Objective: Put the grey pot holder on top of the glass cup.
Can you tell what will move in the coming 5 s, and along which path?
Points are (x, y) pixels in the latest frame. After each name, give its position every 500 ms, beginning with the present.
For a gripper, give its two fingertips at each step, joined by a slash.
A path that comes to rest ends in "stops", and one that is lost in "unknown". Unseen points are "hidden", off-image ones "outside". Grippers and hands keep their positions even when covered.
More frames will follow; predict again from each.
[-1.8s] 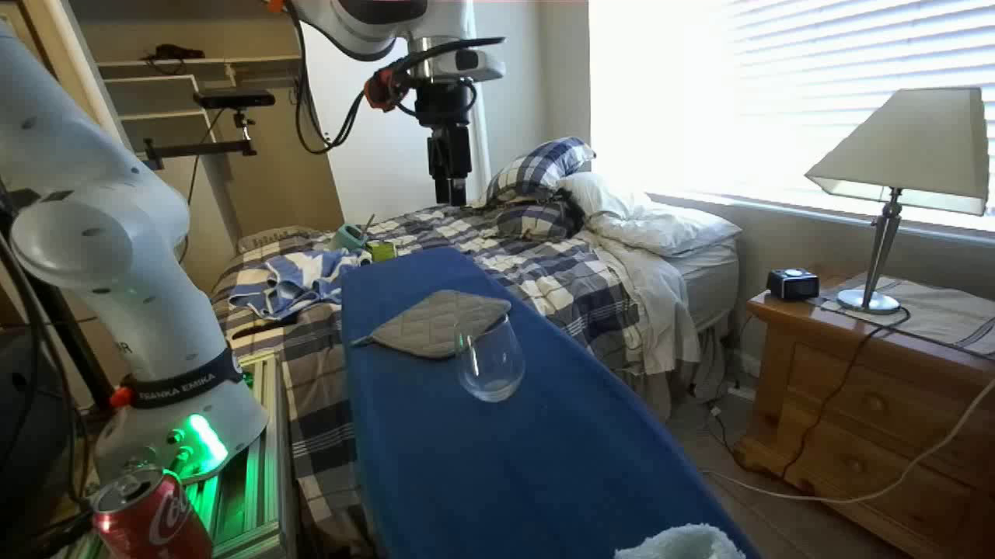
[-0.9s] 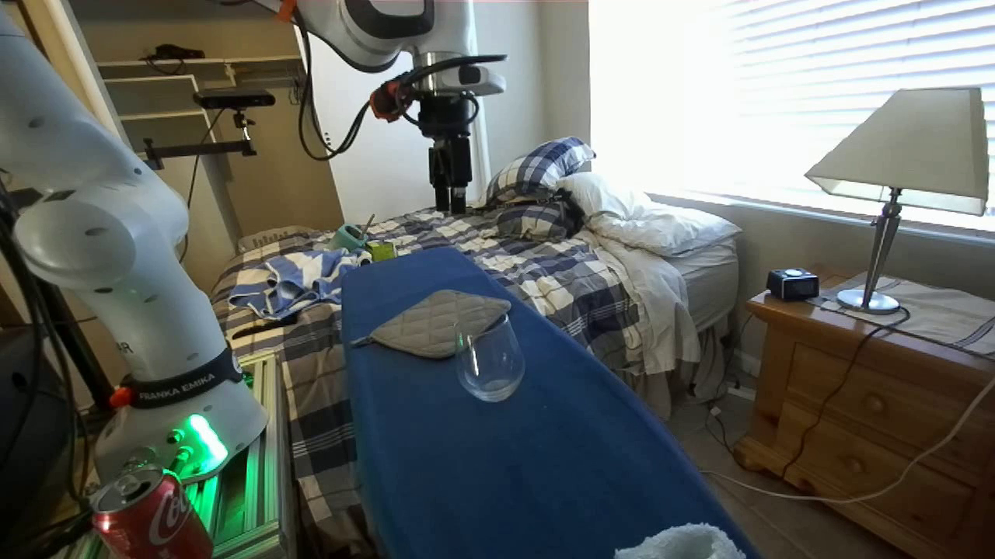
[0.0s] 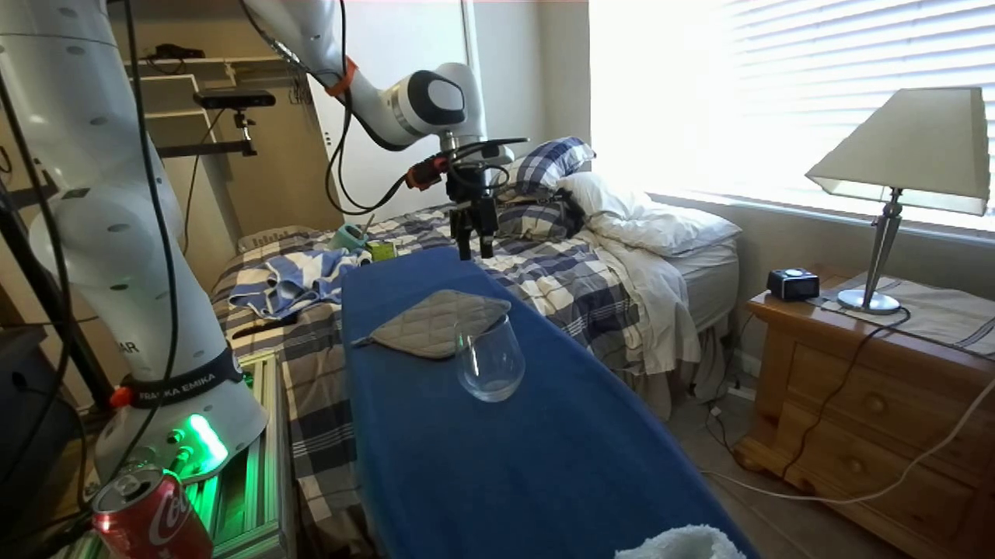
grey quilted pot holder: (438, 321) (438, 321) (438, 321) (438, 321) (438, 321) (438, 323) (437, 327) (437, 329) (440, 318) (442, 306) (444, 291)
gripper: (486, 257)/(467, 259) (487, 256)/(467, 259) (482, 262)/(461, 265) (467, 279)/(453, 283) (467, 280)/(458, 282) (459, 286)/(452, 287) (451, 294)/(448, 294) (448, 299)/(448, 299) (451, 290)/(451, 290) (450, 252)/(450, 253) (448, 222)/(449, 224)

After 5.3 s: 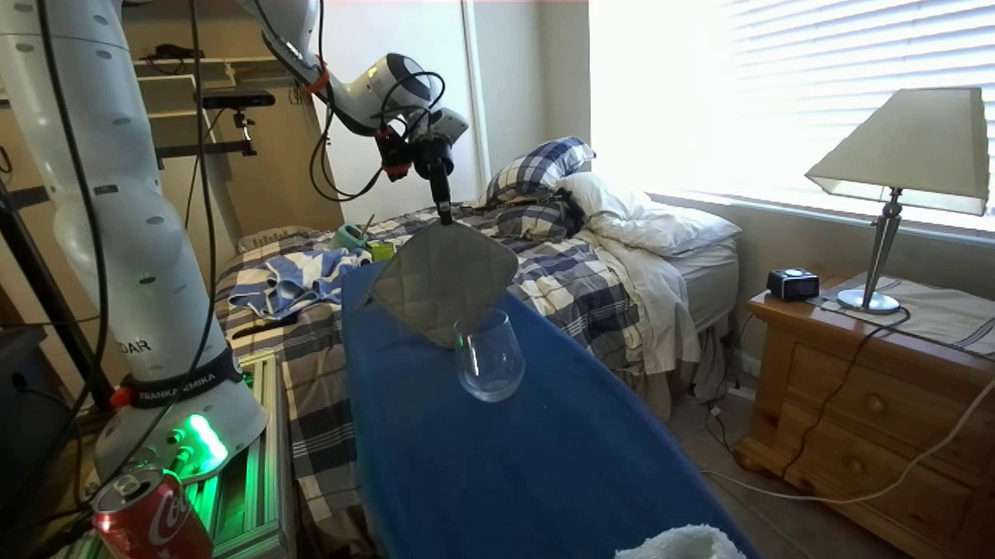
grey quilted pot holder: (445, 281) (442, 264) (439, 247) (437, 230) (431, 210) (432, 221) (434, 233) (457, 253) (479, 268) (489, 278) (494, 284)
gripper: (448, 222)/(449, 224) (449, 222)/(449, 224) (448, 201)/(449, 204) (439, 168)/(440, 172) (437, 146)/(439, 151) (439, 147)/(440, 151) (445, 155)/(447, 160) (464, 173)/(466, 178) (482, 186)/(483, 191) (494, 203)/(496, 207) (497, 212)/(499, 215)

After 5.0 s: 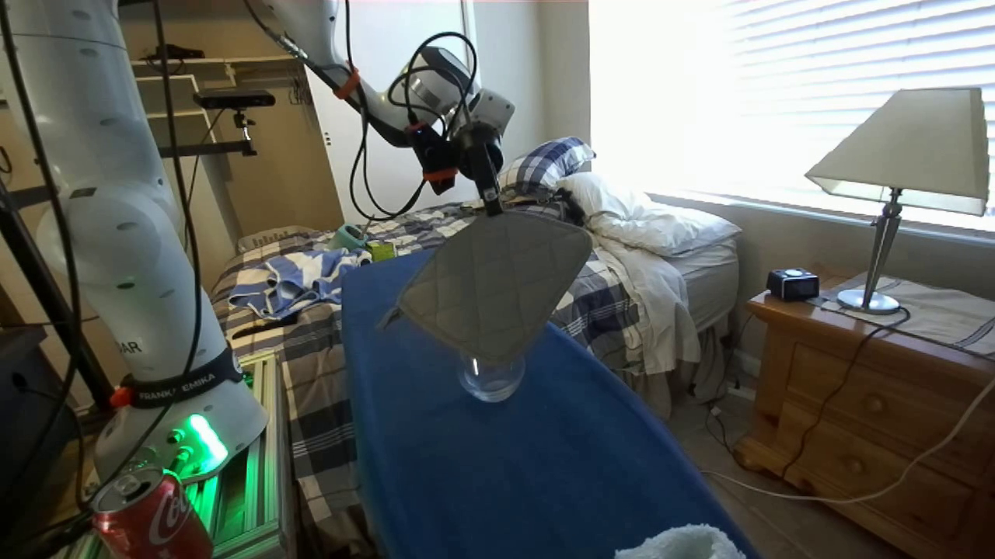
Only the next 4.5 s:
grey quilted pot holder: (494, 284) (496, 292) (496, 300) (496, 308) (496, 317) stops
gripper: (497, 212)/(499, 215) (502, 229)/(503, 232) (504, 242)/(505, 245) (504, 251)/(506, 254) (509, 256)/(510, 258) (507, 252)/(512, 263) (502, 238)/(514, 262) (501, 197)/(517, 221) (484, 146)/(511, 168) (472, 132)/(506, 151)

